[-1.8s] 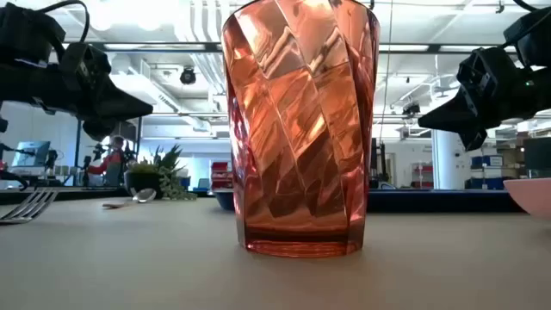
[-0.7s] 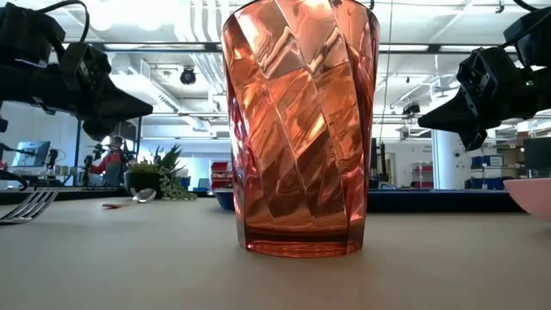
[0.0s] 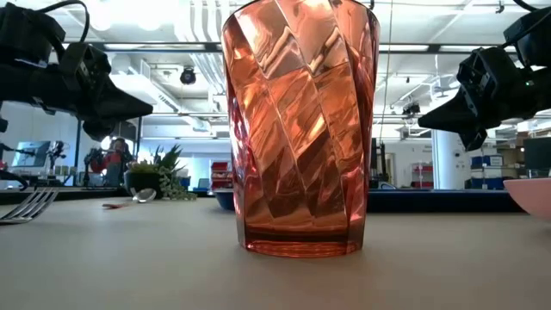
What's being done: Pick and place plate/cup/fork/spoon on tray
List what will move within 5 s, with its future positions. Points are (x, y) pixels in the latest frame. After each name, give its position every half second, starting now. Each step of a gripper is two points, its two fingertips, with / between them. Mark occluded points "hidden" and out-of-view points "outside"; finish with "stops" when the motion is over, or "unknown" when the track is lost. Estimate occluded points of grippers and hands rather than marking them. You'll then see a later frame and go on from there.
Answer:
robot's left gripper: (149, 114)/(149, 114) (149, 114)/(149, 114) (149, 114)/(149, 114) (152, 101)/(152, 101) (148, 33)/(148, 33) outside (190, 4)/outside outside stops
robot's right gripper: (413, 147)/(413, 147) (409, 134)/(409, 134) (403, 95)/(403, 95) (403, 87)/(403, 87) (406, 71)/(406, 71) outside outside (395, 69)/(400, 74) (424, 65)/(429, 73) (518, 95)/(517, 102) (544, 184)/(539, 185)

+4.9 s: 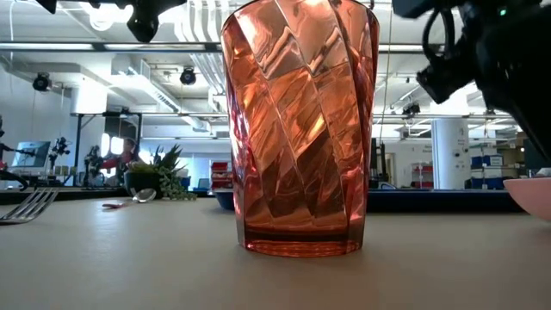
pink plate: (541, 198) (536, 194) (531, 190) (503, 198) (452, 161) (414, 143) (405, 169) (403, 184) stops
robot's left gripper: outside outside outside outside outside outside outside outside outside outside (185, 25)/(181, 7)
robot's right gripper: (538, 177)/(535, 179) (532, 210)/(522, 213) outside (507, 219)/(507, 219) (447, 123)/(447, 123) (436, 121)/(436, 121) (431, 181)/(431, 181) (432, 199)/(432, 199) (432, 201)/(436, 199) (426, 194)/(434, 189) (359, 96)/(368, 96)

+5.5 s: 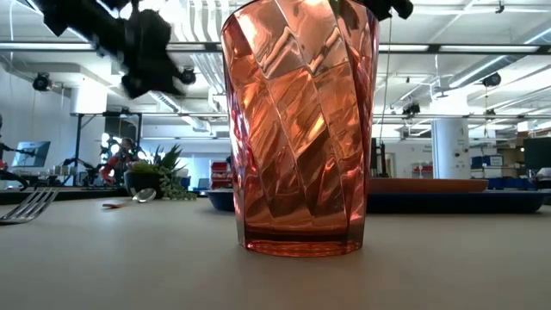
translucent orange cup: (300, 123) (300, 123) (300, 123) (300, 123) (300, 123) (300, 123) (300, 123) (300, 123) (300, 123) (305, 122) (327, 101)
robot's left gripper: (182, 94)/(185, 84) (116, 151)/(128, 147) (130, 167)/(142, 165) (149, 173)/(159, 171) (175, 145)/(180, 129) (202, 85)/(203, 66) (194, 46)/(192, 26) stops
robot's right gripper: (339, 38)/(346, 41) (337, 43)/(344, 46) (335, 42)/(341, 46) (335, 42)/(341, 46) (333, 40)/(339, 46) (343, 27)/(345, 43) (314, 46)/(318, 70) (304, 37)/(310, 68) (306, 62)/(314, 89) (310, 102)/(318, 128) (292, 139)/(292, 140)

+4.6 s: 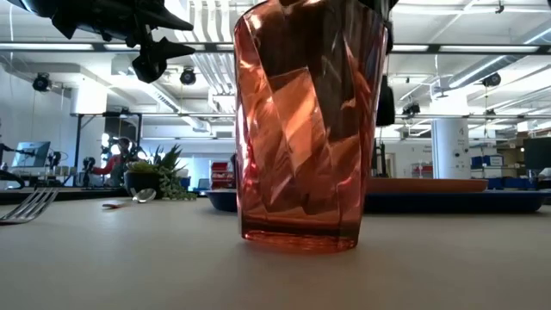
pink plate: (400, 185) (400, 185) (400, 185) (400, 185) (401, 178) (405, 175) (408, 185) stops
translucent orange cup: (307, 121) (333, 96) (359, 70) (387, 70) (412, 116) (417, 147) (415, 147) (420, 158) (412, 162) (413, 166) (413, 168)
robot's right gripper: (304, 117)/(313, 142) (278, 114)/(278, 114) (349, 60)/(349, 60) (405, 78)/(405, 78) (417, 134)/(417, 134) (419, 163)/(419, 163) (413, 151)/(413, 151) (422, 169)/(422, 169) (411, 176)/(412, 176) (412, 170)/(414, 170) (403, 159)/(407, 159)

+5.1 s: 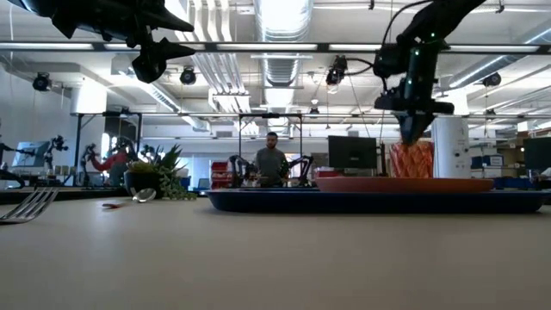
robot's left gripper: (191, 48)/(189, 30) (186, 63)/(185, 45) (157, 125)/(164, 116) (148, 164)/(156, 160) (149, 169)/(156, 168) (143, 179)/(150, 177) (140, 192)/(147, 190) (153, 188)/(160, 185) (145, 190)/(152, 187) (149, 191)/(151, 190) (151, 190)/(151, 190)
robot's right gripper: (397, 151)/(402, 151) (366, 101)/(370, 103) (316, 28)/(318, 33) outside outside outside outside stops

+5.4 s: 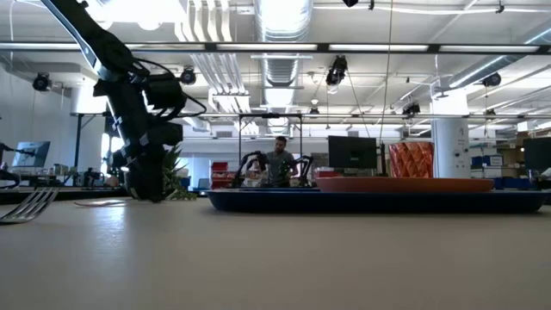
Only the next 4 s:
metal spoon: (127, 201) (126, 201) (126, 201) (126, 201) (126, 201) (126, 201) (159, 166) (199, 141) (252, 137)
robot's left gripper: (161, 187)/(161, 186) (135, 188)/(140, 185) (126, 184)/(134, 178) (126, 199)/(134, 195) (123, 206)/(132, 204) (127, 208)/(129, 207) (147, 183)/(147, 183) (199, 130)/(199, 130) (247, 132)/(247, 132)

